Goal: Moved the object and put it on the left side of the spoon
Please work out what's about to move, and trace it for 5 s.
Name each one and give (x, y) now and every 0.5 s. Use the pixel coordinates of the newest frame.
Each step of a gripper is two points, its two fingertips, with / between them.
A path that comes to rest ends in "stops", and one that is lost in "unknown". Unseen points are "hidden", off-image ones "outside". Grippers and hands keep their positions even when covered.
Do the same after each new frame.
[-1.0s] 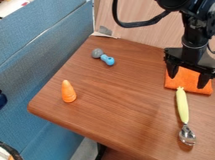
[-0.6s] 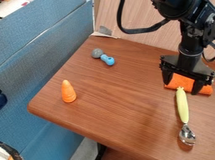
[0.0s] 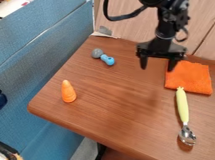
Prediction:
blue and gray toy scoop: (103, 57) (103, 57) (103, 57) (103, 57) (103, 57) (103, 57) (106, 57) (120, 58) (140, 60) (156, 80) (159, 103)
black robot gripper: (143, 69)/(169, 71) (129, 63)/(151, 63) (116, 63)/(136, 61) (107, 65)/(125, 63) (102, 65)/(119, 64) (105, 64)/(116, 62) (107, 64)/(117, 63) (119, 67)/(131, 66) (136, 70)/(149, 71) (148, 91)/(163, 93) (149, 113)/(165, 118)

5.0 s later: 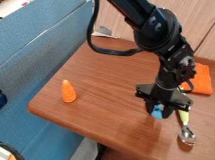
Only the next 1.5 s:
blue and gray toy scoop: (159, 103) (161, 109) (161, 110) (160, 111)
black robot gripper: (149, 113)/(165, 118) (151, 118)/(166, 124) (147, 118)/(169, 127) (144, 118)/(171, 129)

